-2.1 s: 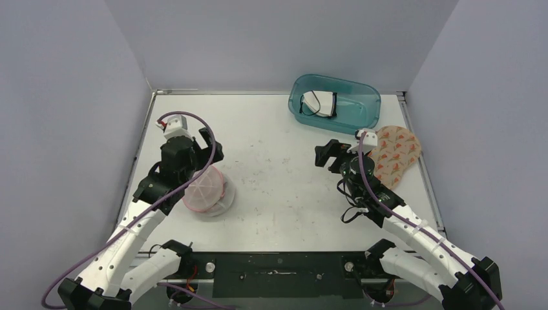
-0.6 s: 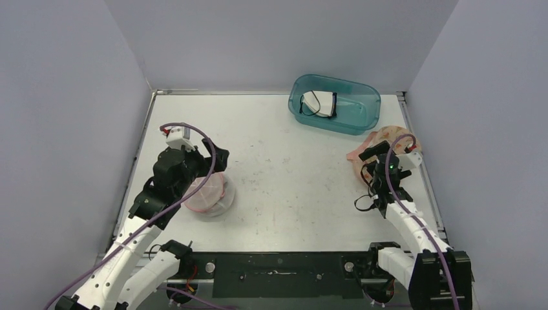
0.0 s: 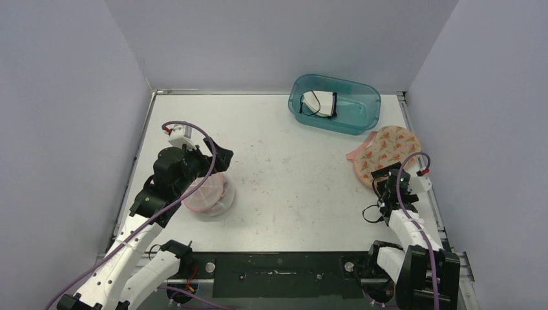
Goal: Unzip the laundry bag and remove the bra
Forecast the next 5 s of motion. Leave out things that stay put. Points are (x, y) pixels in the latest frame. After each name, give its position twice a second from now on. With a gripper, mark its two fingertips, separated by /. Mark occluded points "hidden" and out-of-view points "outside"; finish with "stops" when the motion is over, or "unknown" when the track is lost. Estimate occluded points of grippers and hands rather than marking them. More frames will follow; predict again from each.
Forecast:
peach patterned laundry bag: (385, 156) (385, 155) (380, 155) (352, 159) (329, 164) (308, 169) (298, 172) (298, 172) (294, 174) stops
robot's left gripper: (208, 156)/(231, 151) (209, 156)/(232, 152) (211, 157)/(234, 153) (215, 159)/(238, 155) (238, 198)/(258, 194) (252, 205)/(272, 200) (255, 210)/(276, 206) (255, 211)/(276, 207) (253, 212)/(274, 207) (267, 212)/(286, 202) (272, 204)/(277, 201)
robot's right gripper: (379, 172)/(390, 194) (376, 176)/(381, 188) (375, 175)/(377, 180) (358, 168)/(360, 172) (322, 190)/(325, 193) (306, 186)/(324, 197) (320, 170)/(337, 178) (306, 195)/(317, 199) (293, 194)/(311, 200) (321, 168)/(340, 175) (322, 171)/(342, 178)

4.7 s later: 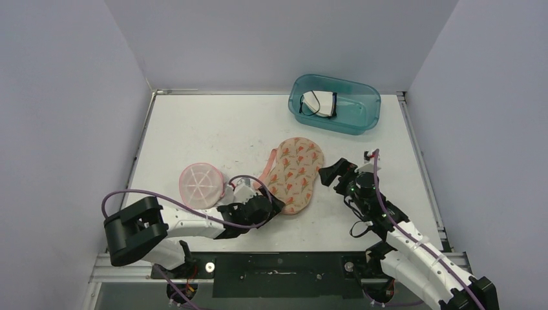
peach patterned laundry bag: (293, 175) (290, 172) (291, 171) (293, 171) (295, 171) (295, 171) (295, 171) (295, 171) (293, 171) (289, 174) (283, 179)
robot's left gripper: (270, 213)/(283, 203) (264, 197)/(265, 196) (256, 178)/(258, 178) (244, 171)/(262, 176) (262, 203)/(284, 203) (262, 208)/(283, 208) (260, 208)/(281, 207) (261, 209)/(281, 208) (259, 211)/(278, 210) stops
robot's right gripper: (320, 170)/(339, 178) (328, 172)/(350, 180) (326, 173)/(347, 178) (326, 179)/(347, 182) (329, 172)/(348, 180) (332, 163)/(350, 174) (323, 165)/(339, 176) (327, 175)/(343, 186) (328, 157)/(341, 167) (325, 173)/(332, 177) (312, 190)/(326, 197)

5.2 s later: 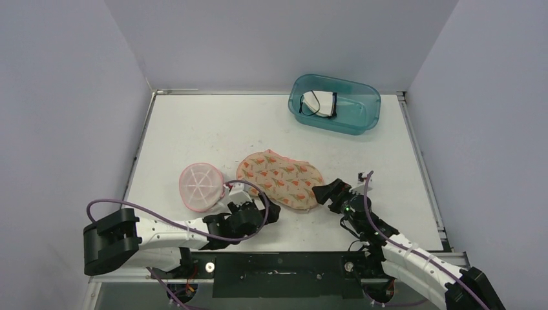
robot's left gripper: (258, 212)/(279, 207) (256, 210)/(274, 203) (259, 212)/(276, 204) (263, 201)/(281, 194) (264, 205)/(282, 199) (269, 204)/(279, 189) (268, 186)/(293, 194) (266, 191)/(282, 213) (261, 198)/(280, 193) (277, 205)/(284, 189) (283, 201)/(287, 184)
robot's right gripper: (313, 188)/(330, 195) (306, 198)/(320, 203) (307, 195)/(309, 198) (308, 195)/(309, 197) (307, 188)/(307, 189) (304, 187)/(305, 188) (307, 183)/(308, 185) (310, 184)/(311, 186) (311, 184)/(312, 185) (305, 184)/(306, 185) (303, 190)/(304, 191)

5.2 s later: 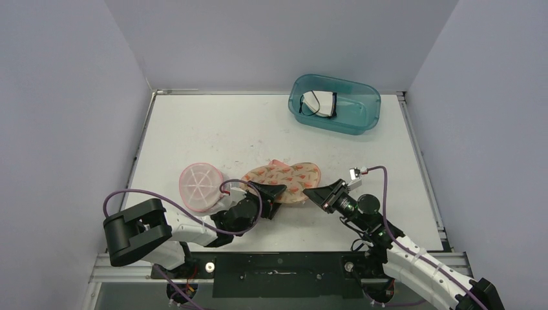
peach patterned laundry bag: (282, 181) (281, 182) (266, 158) (255, 140) (258, 153) (260, 158) stops
robot's left gripper: (282, 198)/(285, 186) (279, 193)/(280, 192) (276, 167)/(277, 166) (260, 155)/(262, 154) (251, 161)/(253, 160) (255, 166)/(256, 165) stops
robot's right gripper: (304, 191)/(304, 192) (303, 192)/(311, 197) (316, 180)/(335, 181) (308, 180)/(326, 177) (294, 194)/(306, 186) (285, 197)/(293, 189) (280, 192)/(287, 187) (279, 186)/(286, 182) stops

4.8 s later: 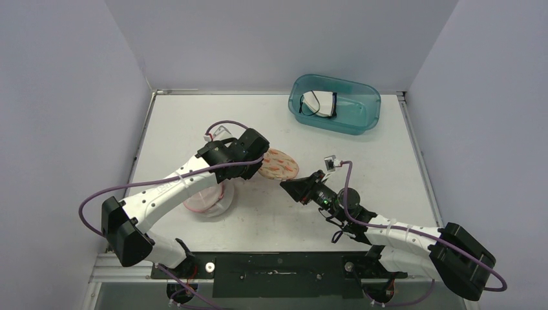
peach patterned laundry bag: (262, 158) (267, 165) (273, 172) (276, 172) (278, 174) (272, 177) (269, 178) (272, 179) (275, 179) (285, 174) (285, 172)
robot's left gripper: (256, 166)/(257, 165) (255, 168)/(256, 166) (267, 170)/(268, 169) (274, 177)/(275, 176) (265, 184)/(284, 177) (265, 213)/(281, 203) (270, 207)/(278, 200) (276, 204)/(276, 204) (276, 205)/(277, 204) (273, 199)/(285, 192) (268, 217)/(283, 208)
robot's right gripper: (281, 182)/(283, 181) (282, 182)/(283, 182) (289, 186)/(291, 186) (299, 197)/(301, 197) (301, 205)/(302, 204) (290, 213)/(291, 212) (280, 215)/(282, 214) (283, 215)/(284, 214) (290, 215)/(291, 214) (292, 215)/(294, 215) (283, 213)/(284, 212)

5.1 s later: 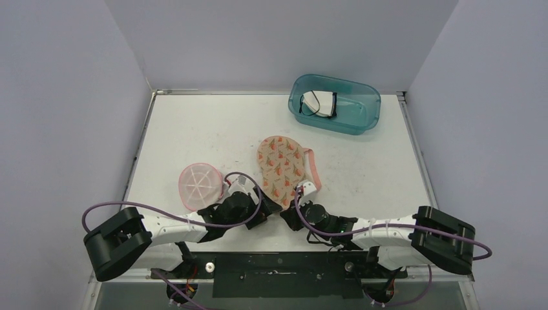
peach patterned laundry bag: (285, 172) (283, 174) (283, 174) (284, 173) (288, 173) (293, 173) (291, 174) (288, 175) (286, 176) (287, 176) (296, 176)
robot's left gripper: (267, 217)/(281, 207) (267, 212)/(274, 206) (271, 207)/(272, 206) (272, 207)/(273, 206) (276, 202)/(276, 201) (266, 203)/(281, 197) (264, 217)/(282, 207) (266, 216)/(276, 205) (269, 207)/(271, 205) (269, 207)/(270, 206) (276, 204)/(277, 203)

